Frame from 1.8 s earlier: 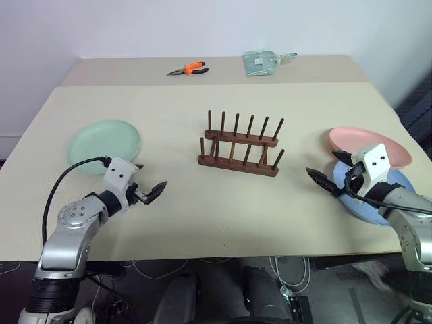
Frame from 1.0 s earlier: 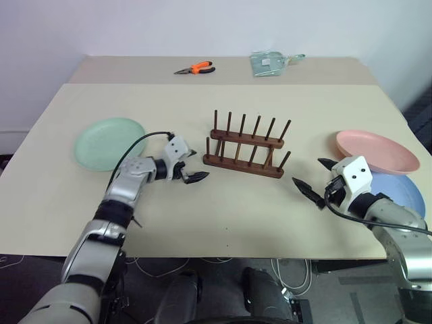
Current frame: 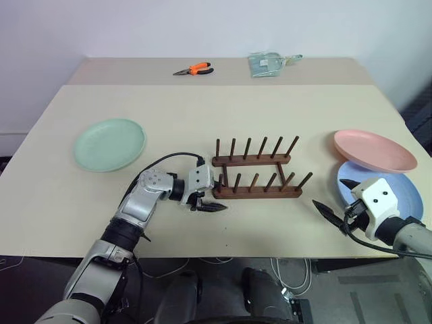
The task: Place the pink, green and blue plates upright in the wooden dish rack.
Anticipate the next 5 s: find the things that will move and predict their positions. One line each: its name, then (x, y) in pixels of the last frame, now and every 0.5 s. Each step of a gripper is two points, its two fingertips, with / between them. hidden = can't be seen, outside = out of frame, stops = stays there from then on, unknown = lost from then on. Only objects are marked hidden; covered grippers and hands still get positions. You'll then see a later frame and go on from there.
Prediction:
wooden dish rack: (258, 171) (258, 170) (256, 159) (252, 144) stops
pink plate: (375, 151) (375, 151) (375, 151) (375, 151) (371, 139) (351, 84) (326, 71) (302, 112) (296, 117) stops
green plate: (109, 146) (109, 146) (109, 146) (109, 146) (109, 146) (109, 146) (109, 146) (109, 146) (109, 146) (115, 144) (169, 99)
left gripper: (223, 185)/(227, 207) (226, 193)/(229, 204) (225, 186)/(227, 189) (222, 176)/(224, 179) (233, 185)/(236, 189) (233, 185)/(235, 189) (232, 184)/(234, 188) (211, 180)/(214, 184) (112, 160)/(116, 166) (87, 158)/(90, 163) (136, 109)/(139, 114)
right gripper: (339, 180)/(312, 200) (306, 188)/(293, 197) (286, 182)/(283, 185) (320, 151)/(308, 165) (368, 138)/(357, 155) (349, 94)/(341, 101) (325, 81)/(320, 82) (298, 106)/(291, 112) (263, 105)/(249, 137) (239, 119)/(224, 158) (222, 113)/(218, 143)

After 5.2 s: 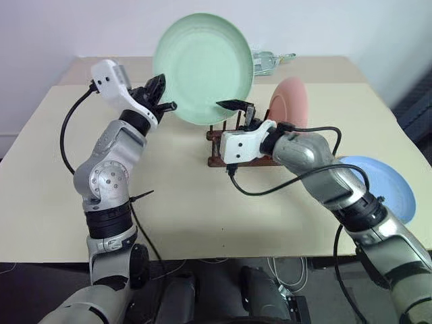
green plate: (203, 69) (205, 77) (246, 74) (262, 87) (261, 103) (260, 119) stops
blue plate: (379, 194) (379, 194) (379, 194) (379, 194) (379, 194) (379, 194) (382, 187) (396, 45) (306, 35) (269, 73) (233, 112)
left gripper: (163, 74)/(165, 78) (161, 56)/(165, 61) (174, 135)/(186, 147) (193, 172)/(207, 189) (204, 174)/(217, 192) (215, 176)/(227, 196) (219, 174)/(232, 195) (212, 165)/(226, 183) (194, 159)/(209, 175) (187, 161)/(202, 176) (180, 163)/(196, 177)
right gripper: (215, 103)/(219, 128) (218, 111)/(222, 117) (246, 105)/(243, 109) (277, 114)/(266, 119) (328, 131)/(303, 143) (378, 148)/(341, 167) (357, 178)/(349, 186) (385, 43)/(369, 46) (324, 10)/(312, 13) (297, 27)/(282, 34) (269, 43)/(251, 56)

